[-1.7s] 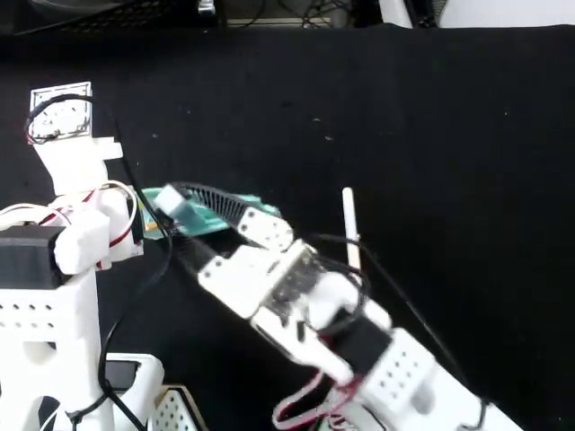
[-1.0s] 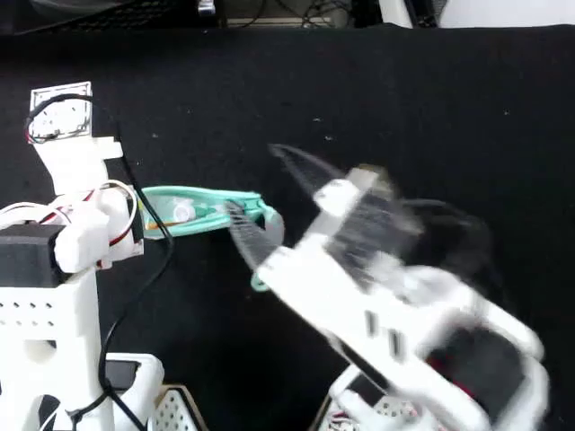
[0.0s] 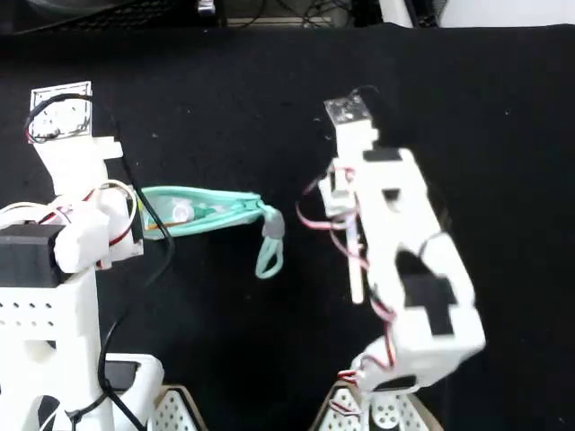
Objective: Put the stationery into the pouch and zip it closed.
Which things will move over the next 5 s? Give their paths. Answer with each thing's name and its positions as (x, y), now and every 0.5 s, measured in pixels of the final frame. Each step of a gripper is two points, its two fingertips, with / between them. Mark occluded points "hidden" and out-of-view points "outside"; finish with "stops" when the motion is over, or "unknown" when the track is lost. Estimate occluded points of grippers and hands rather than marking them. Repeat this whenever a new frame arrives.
white pen: (352, 245) (352, 238) (339, 217) (298, 207) (243, 207) (206, 208) (196, 212) (191, 214) stops
right gripper: (338, 199)/(370, 193) (338, 190)/(353, 187) (317, 179)/(334, 171) (276, 185)/(293, 171) (229, 198)/(242, 180) (217, 207)/(234, 185) (258, 212)/(289, 184) (282, 219)/(319, 190) (273, 227)/(307, 197) (256, 230)/(282, 205) (247, 231)/(264, 214)

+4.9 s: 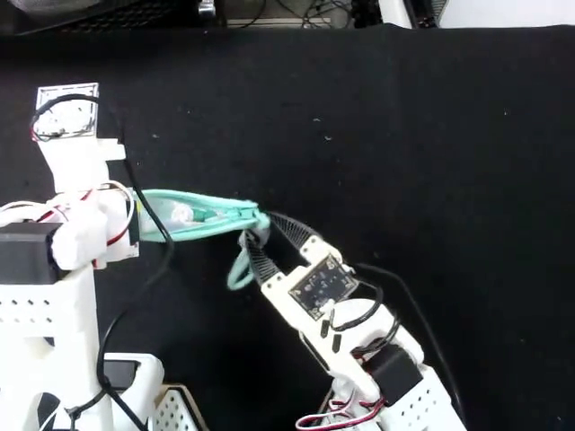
translucent teal zipper pouch: (197, 215) (197, 217) (198, 214) (199, 214) (199, 214) (192, 211) (184, 207) (230, 227) (216, 241) (207, 231) (205, 226)
white pen: (190, 216) (191, 218) (191, 215) (191, 215) (191, 215) (187, 211) (181, 206) (218, 205) (198, 211) (206, 199) (202, 196)
left gripper: (137, 204)/(138, 212) (138, 205)/(139, 213) (140, 198)/(141, 207) (140, 198)/(141, 207) (140, 198)/(141, 207) (130, 194)/(138, 200) (117, 188)/(134, 191) (74, 205)/(133, 202) (105, 214)/(164, 214) (127, 230)/(181, 232) (146, 259)/(208, 278)
right gripper: (246, 230)/(263, 212) (251, 237)/(266, 222) (252, 235)/(276, 204) (249, 239)/(267, 214) (244, 233)/(264, 207) (246, 227)/(260, 201) (249, 218)/(255, 192) (252, 194)/(261, 177) (229, 237)/(239, 223) (210, 214)/(219, 199) (202, 197)/(211, 183)

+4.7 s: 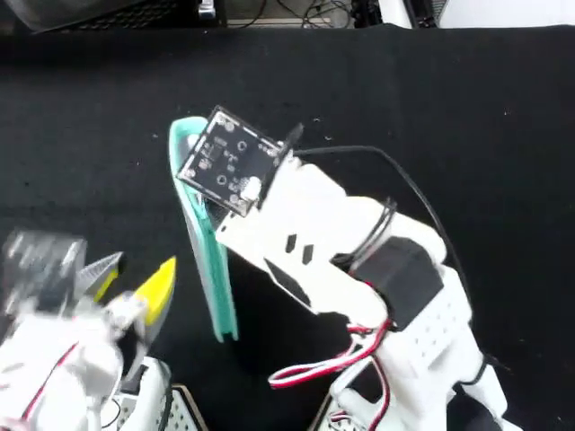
translucent teal zipper pouch: (206, 226) (204, 226) (195, 222) (200, 225) (183, 223) (178, 215) (181, 215) (182, 213) (183, 210) stops
white pen: (206, 196) (199, 197) (195, 186) (212, 200) (191, 195) (184, 189) (188, 194) (190, 192) (191, 188) stops
left gripper: (123, 252)/(175, 257) (161, 263)/(229, 293) (148, 221)/(214, 234) (144, 222)/(207, 241) (146, 235)/(174, 242) (147, 236)/(162, 238) (141, 227)/(183, 235) (144, 227)/(183, 235) (150, 229)/(175, 236) (153, 230)/(171, 236) (153, 232)/(170, 236)
right gripper: (204, 198)/(213, 184) (200, 197)/(209, 182) (209, 203)/(218, 189) (198, 227)/(207, 212) (190, 231)/(199, 216) (192, 233)/(201, 218) (195, 235)/(204, 221) (192, 238)/(201, 224) (189, 242)/(198, 228) (188, 237)/(197, 223) (190, 219)/(199, 205)

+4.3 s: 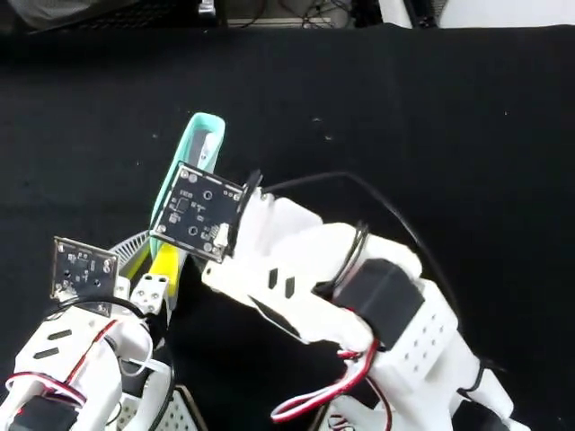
translucent teal zipper pouch: (184, 208) (184, 208) (184, 207) (185, 207) (190, 207) (194, 208) (190, 207) (132, 182) (141, 186) (198, 225) (193, 271)
white pen: (191, 186) (192, 187) (192, 187) (193, 188) (199, 189) (204, 189) (199, 193) (140, 166) hidden hidden (206, 251)
left gripper: (153, 230)/(171, 236) (153, 231)/(170, 236) (153, 232)/(170, 235) (154, 233)/(170, 235) (158, 232)/(173, 235) (162, 231)/(176, 234) (156, 233)/(171, 236) (110, 200)/(123, 200) (148, 178)/(159, 179) (211, 187)/(228, 191) (111, 228)/(154, 231)
right gripper: (187, 244)/(196, 230) (189, 226)/(198, 212) (191, 208)/(201, 195) (197, 186)/(207, 173) (218, 149)/(228, 137) (238, 111)/(249, 101) (264, 154)/(284, 138) (330, 213)/(355, 198) (365, 241)/(387, 232) (360, 254)/(377, 246) (355, 256)/(370, 250)

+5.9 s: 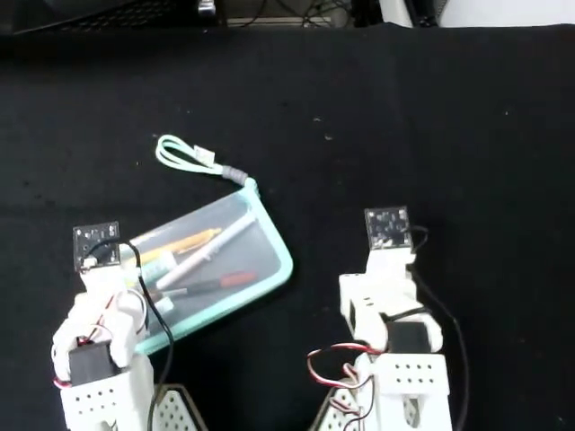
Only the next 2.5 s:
left gripper: (119, 272)/(133, 276) (97, 274)/(109, 274) stops

